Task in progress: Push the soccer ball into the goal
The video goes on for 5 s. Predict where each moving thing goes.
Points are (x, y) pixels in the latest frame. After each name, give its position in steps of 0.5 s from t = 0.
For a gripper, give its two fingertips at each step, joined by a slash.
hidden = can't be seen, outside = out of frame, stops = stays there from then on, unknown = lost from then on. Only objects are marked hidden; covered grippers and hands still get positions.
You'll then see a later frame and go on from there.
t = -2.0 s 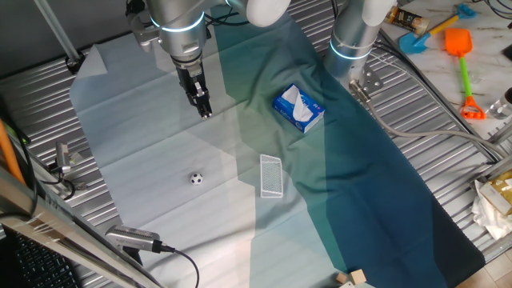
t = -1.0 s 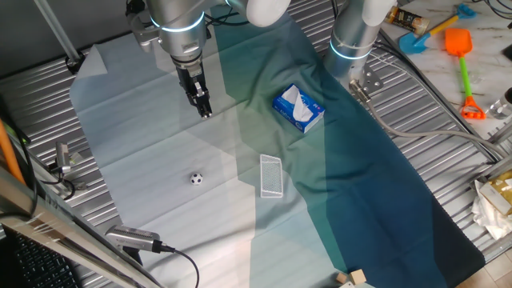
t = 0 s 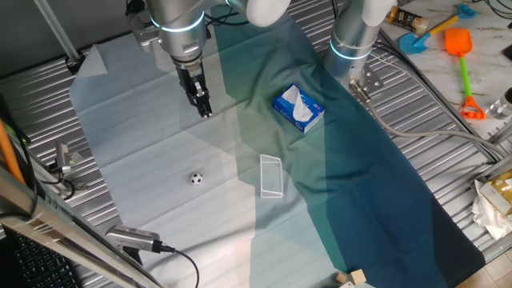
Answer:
black robot gripper: (204, 118)/(210, 115) (204, 117)/(209, 114) (202, 113)/(207, 110) (200, 108)/(209, 104) (195, 111)/(205, 105) (187, 118)/(197, 113) (177, 131)/(188, 126) (166, 152)/(177, 147) (160, 166)/(171, 161) (166, 173)/(177, 168) (168, 175)/(179, 171)

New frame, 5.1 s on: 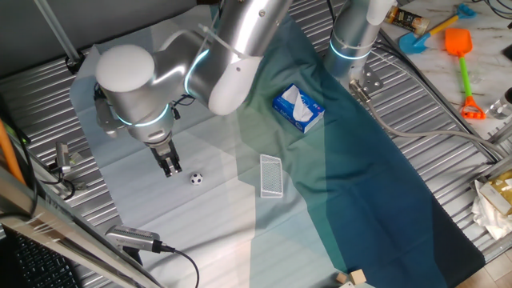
black robot gripper: (169, 176)/(180, 171) (173, 177)/(183, 172) (172, 178)/(183, 173) (172, 177)/(183, 172) (171, 177)/(182, 171) (169, 177)/(180, 171) (168, 178)/(179, 172) (168, 178)/(179, 173) (169, 181)/(180, 177) (172, 186)/(182, 181) (173, 186)/(184, 181)

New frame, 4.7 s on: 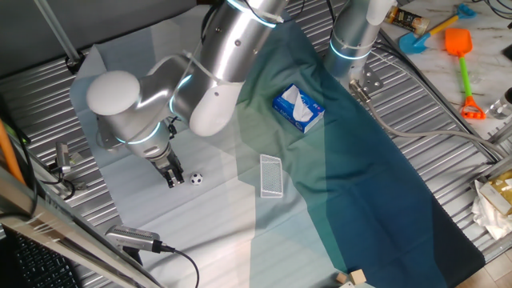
small black and white soccer ball: (196, 179) (196, 179) (196, 179) (196, 179) (196, 179) (196, 179) (196, 179) (196, 179) (199, 179) (203, 178) (210, 171)
black robot gripper: (172, 187)/(182, 182) (174, 185)/(185, 181) (176, 184)/(186, 179) (177, 184)/(187, 179) (178, 184)/(188, 178) (178, 184)/(188, 178) (178, 184)/(188, 178) (180, 184)/(190, 178) (184, 185)/(193, 179) (188, 187)/(197, 180) (198, 186)/(207, 179)

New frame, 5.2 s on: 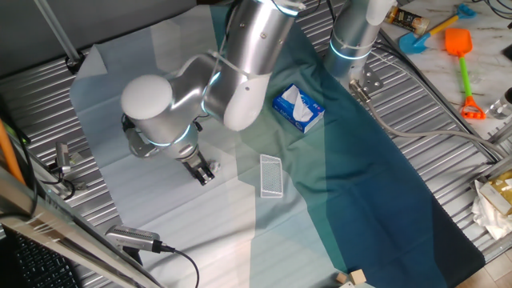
small black and white soccer ball: (214, 166) (224, 162) (227, 160) (227, 160) (229, 161) (238, 168) stops
black robot gripper: (204, 185)/(213, 178) (198, 178)/(208, 171) (201, 170)/(209, 164) (210, 162)/(218, 156) (219, 159)/(227, 153) (224, 166)/(233, 161) stops

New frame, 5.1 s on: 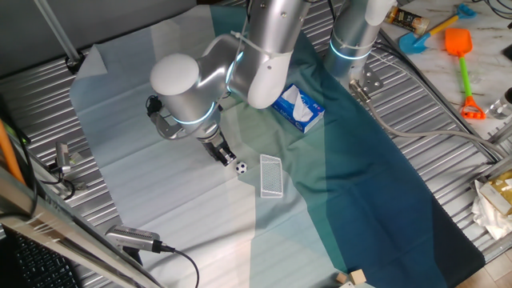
small black and white soccer ball: (241, 167) (243, 168) (251, 171) (261, 175) (264, 175) (262, 175) stops
black robot gripper: (226, 165)/(235, 158) (234, 168)/(242, 162) (244, 172)/(251, 166) (253, 176)/(261, 171) (257, 178)/(265, 172) (252, 173)/(260, 167) (236, 160)/(244, 153) (229, 159)/(238, 152) (228, 159)/(236, 152) (226, 155)/(235, 148) (226, 150)/(235, 142)

